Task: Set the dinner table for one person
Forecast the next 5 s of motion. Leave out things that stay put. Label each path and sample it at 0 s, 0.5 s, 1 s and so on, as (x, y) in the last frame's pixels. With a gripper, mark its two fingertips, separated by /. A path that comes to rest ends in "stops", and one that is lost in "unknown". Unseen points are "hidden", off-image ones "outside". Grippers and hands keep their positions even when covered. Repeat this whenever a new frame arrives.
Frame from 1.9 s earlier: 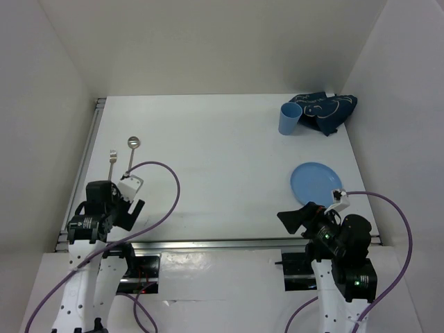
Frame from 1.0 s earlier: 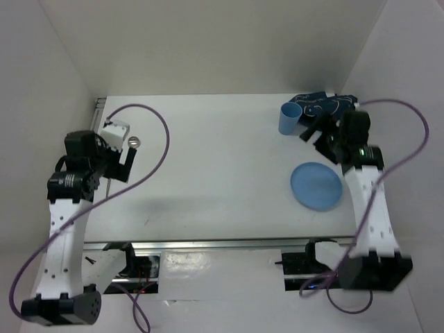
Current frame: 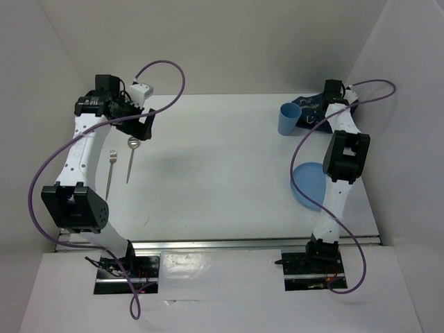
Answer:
dark blue cloth placemat: (323, 111) (304, 47) (228, 138) (194, 180) (194, 180) (196, 180) (195, 181) (194, 181) (194, 183) (199, 178) (226, 136)
robot's left gripper: (131, 127)/(151, 136) (122, 125)/(144, 136) (119, 143)/(142, 153) (156, 146)/(172, 159) (219, 143)/(231, 157) (221, 149)/(230, 159) (225, 159)/(227, 162) (208, 138)/(223, 145) (225, 151)/(234, 160) (229, 156)/(229, 156) (226, 70)/(226, 70)
robot's right gripper: (322, 117)/(322, 117) (300, 50)/(300, 50) (213, 150)/(235, 144) (244, 166)/(263, 170) (276, 162)/(288, 170) (280, 161)/(287, 165) (278, 166)/(285, 170) (277, 166)/(285, 170) (276, 166)/(284, 170) (275, 166)/(281, 170) (268, 165)/(274, 168)

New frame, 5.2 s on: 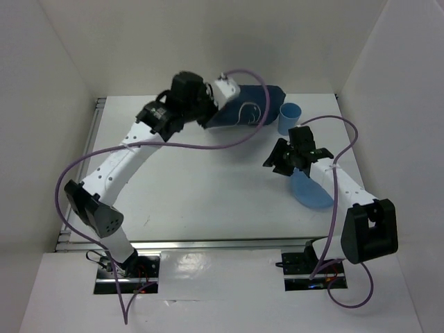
dark blue cloth placemat: (244, 106) (221, 161) (218, 165) (219, 175) (219, 175) (219, 175) (218, 157) (213, 113) (205, 136) (199, 155) (205, 159)
robot's left gripper: (218, 112)/(218, 112) (187, 202)/(187, 202) (181, 205)/(181, 205) (162, 195)/(162, 195) (161, 193)/(161, 193) (161, 193)/(161, 193) (159, 182)/(159, 182) (146, 114)/(146, 114) (152, 191)/(154, 193) (143, 165)/(148, 167) (141, 174)/(145, 176)
robot's right gripper: (264, 164)/(273, 170) (256, 162)/(272, 169) (245, 161)/(254, 164) (240, 192)/(260, 197) (220, 126)/(240, 128) (220, 142)/(234, 140) (226, 135)/(226, 135) (244, 76)/(244, 76) (257, 180)/(274, 183) (250, 174)/(266, 178) (262, 185)/(262, 185)

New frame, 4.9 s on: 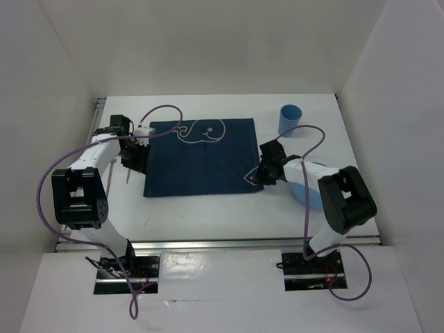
dark blue cloth placemat: (202, 158) (217, 164) stops
blue plate: (316, 186) (316, 186) (316, 186) (316, 186) (316, 186) (316, 186) (314, 172) (305, 126) (233, 135) (214, 152) (215, 163)
robot's left gripper: (141, 171)/(146, 172) (142, 177)/(147, 179) (146, 179)/(151, 180) (153, 177)/(157, 178) (154, 177)/(158, 178) (154, 178)/(158, 179) (153, 178)/(157, 179) (156, 173)/(160, 174) (162, 170)/(166, 171) (159, 169)/(163, 171) (152, 157)/(156, 159)
robot's right gripper: (258, 181)/(258, 181) (272, 185)/(272, 186) (282, 167)/(295, 187) (300, 204)/(300, 224) (302, 198)/(299, 217) (302, 190)/(298, 206) (305, 203)/(305, 203) (318, 147)/(318, 147) (255, 144)/(255, 144) (233, 157)/(233, 157) (237, 170)/(237, 170)

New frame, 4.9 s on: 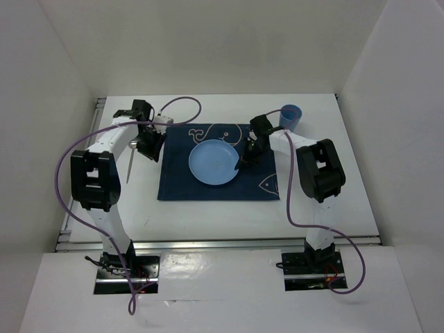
metal spoon: (131, 157) (131, 157) (131, 157) (133, 157) (137, 156) (144, 158) (149, 144) (157, 138) (162, 137) (203, 129) (248, 150)
robot's left gripper: (154, 159)/(158, 161) (140, 159)/(145, 161) (130, 165)/(137, 167) (131, 160)/(138, 162) (137, 162)/(137, 162) (144, 164)/(144, 164) (150, 150)/(150, 150) (159, 144)/(159, 144) (161, 144)/(161, 144) (146, 127)/(150, 127) (132, 138)/(136, 137)
robot's right gripper: (236, 169)/(236, 169) (230, 167)/(243, 172) (225, 163)/(240, 167) (227, 159)/(243, 163) (231, 155)/(248, 158) (222, 160)/(238, 160) (178, 165)/(191, 161) (157, 163)/(167, 159) (159, 161)/(159, 161) (202, 148)/(202, 148) (246, 170)/(246, 170)

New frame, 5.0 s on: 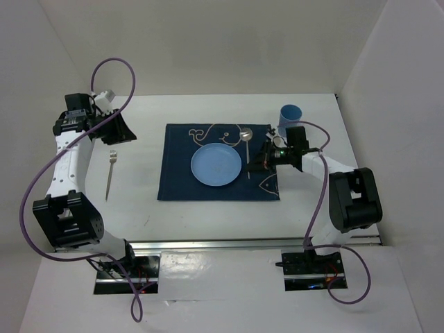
metal spoon: (247, 149) (255, 159) (255, 164) stops
robot's left gripper: (132, 138)/(136, 137) (132, 138)/(136, 137) (132, 139)/(136, 137) (132, 139)/(136, 137) (132, 139)/(137, 137) (132, 139)/(137, 137) (132, 139)/(137, 137) (115, 144)/(134, 142) (93, 170)/(115, 171) (107, 181)/(117, 181) (114, 179)/(114, 179)
robot's right gripper: (244, 168)/(245, 169) (252, 175)/(252, 176) (252, 180)/(252, 180) (252, 178)/(254, 182) (251, 176)/(256, 183) (250, 175)/(256, 181) (249, 176)/(257, 182) (256, 164)/(274, 172) (257, 163)/(276, 171) (258, 159)/(277, 166) (261, 154)/(280, 162)

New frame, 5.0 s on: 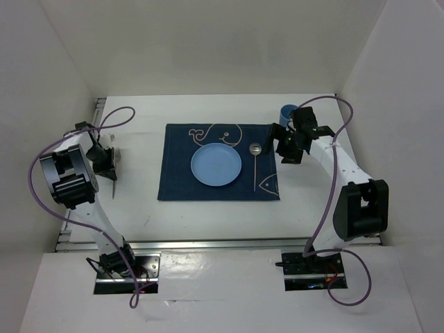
metal fork: (115, 171) (153, 158) (185, 153) (185, 159) (180, 159) stops
robot's left gripper: (116, 178)/(116, 178) (148, 162)/(148, 162) (185, 161)/(185, 161) (185, 167)/(185, 167) (180, 166)/(180, 166) (180, 166)/(180, 166) (175, 167)/(182, 167) (168, 158)/(176, 158) (155, 144)/(164, 144) (156, 146)/(164, 147) (148, 139)/(157, 140)
robot's right gripper: (262, 154)/(281, 161) (266, 154)/(287, 162) (268, 154)/(289, 162) (269, 153)/(290, 161) (270, 152)/(291, 160) (270, 152)/(291, 159) (271, 151)/(292, 158) (292, 120)/(313, 131) (294, 109)/(312, 117) (299, 118)/(299, 119) (296, 110)/(296, 110)

